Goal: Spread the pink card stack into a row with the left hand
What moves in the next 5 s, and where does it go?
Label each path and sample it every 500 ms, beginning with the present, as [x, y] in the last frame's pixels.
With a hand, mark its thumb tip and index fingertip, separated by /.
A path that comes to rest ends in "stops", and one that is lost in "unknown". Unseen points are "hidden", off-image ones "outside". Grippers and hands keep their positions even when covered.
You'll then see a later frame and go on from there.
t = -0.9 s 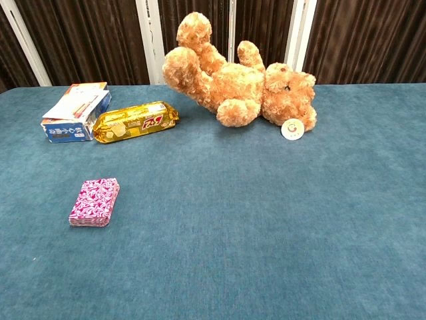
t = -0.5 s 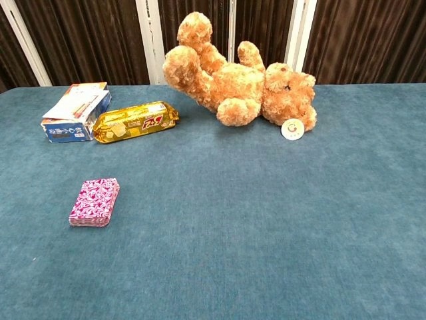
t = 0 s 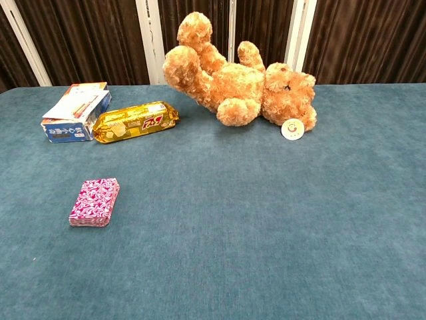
pink card stack: [95, 199] [95, 199] [95, 199] [96, 201] [109, 179] [142, 190] [147, 207] stops
pink card stack: [95, 202] [95, 202] [95, 202] [95, 202] [100, 199] [100, 199] [100, 199] [100, 199] [100, 199] [108, 193] [94, 178]
pink card stack: [96, 204] [96, 204] [96, 204] [96, 204] [96, 204] [96, 204] [96, 204] [96, 204] [96, 204] [104, 202] [106, 201]
left hand: outside [31, 225]/[69, 159] [75, 225]/[104, 170] [87, 226]/[111, 181] [99, 205]/[123, 157] [132, 215]/[155, 169] [136, 229]/[164, 166] [97, 215]/[124, 167] [84, 225]/[111, 175] [97, 218]/[121, 172] [81, 204]/[106, 157]

